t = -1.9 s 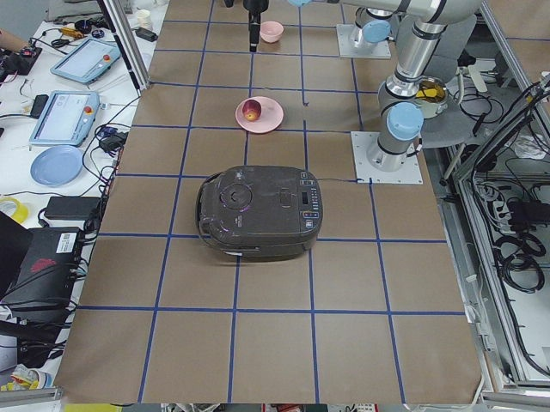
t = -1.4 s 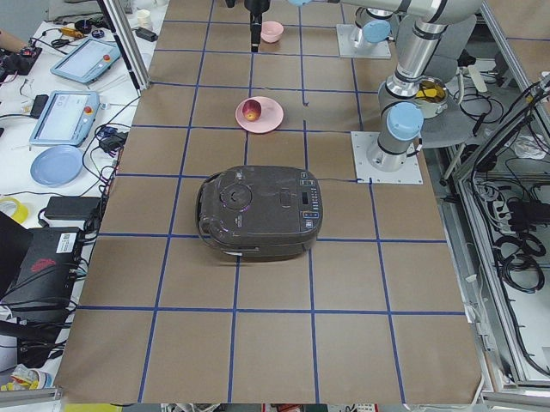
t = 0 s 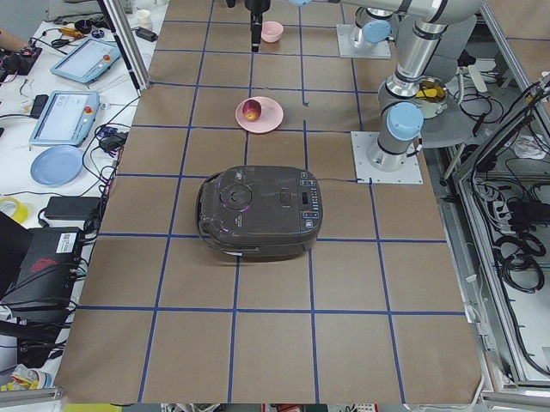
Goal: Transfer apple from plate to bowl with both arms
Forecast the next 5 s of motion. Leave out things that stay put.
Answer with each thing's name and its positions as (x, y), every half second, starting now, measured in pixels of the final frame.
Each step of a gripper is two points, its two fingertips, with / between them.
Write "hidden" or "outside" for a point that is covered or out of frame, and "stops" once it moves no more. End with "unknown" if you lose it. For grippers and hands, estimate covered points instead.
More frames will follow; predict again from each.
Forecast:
robot's left gripper: (255, 53)/(254, 36) (255, 53)/(255, 36) (254, 53)/(253, 37) (245, 62)/(245, 45) (247, 87)/(247, 71) (250, 107)/(250, 92) (250, 115)/(250, 100) (252, 120)/(252, 105) stops
robot's right gripper: outside outside outside outside (263, 4)/outside (271, 26)/(274, 15) (275, 34)/(278, 24) (276, 34)/(277, 30) (272, 31)/(273, 31) (269, 39)/(269, 38) (274, 53)/(274, 53)

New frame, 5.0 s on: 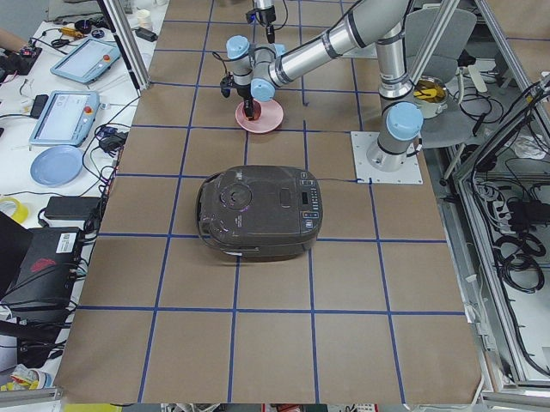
red apple: (252, 110) (248, 104) (248, 93) (253, 74) (258, 55) (264, 50) (269, 54) (274, 57) stops
robot's left gripper: (251, 121)/(252, 109) (246, 115)/(247, 104) (242, 108)/(244, 96) (244, 94)/(245, 83) (255, 70)/(254, 58) (266, 53)/(265, 42) (272, 61)/(271, 50) (273, 63)/(272, 52) (271, 57)/(270, 43) (265, 56)/(263, 42) (260, 63)/(259, 48)
robot's right gripper: (275, 54)/(275, 54) (278, 59)/(278, 59) (279, 58)/(279, 57) (270, 38)/(271, 31) (252, 3)/outside outside outside outside outside outside outside

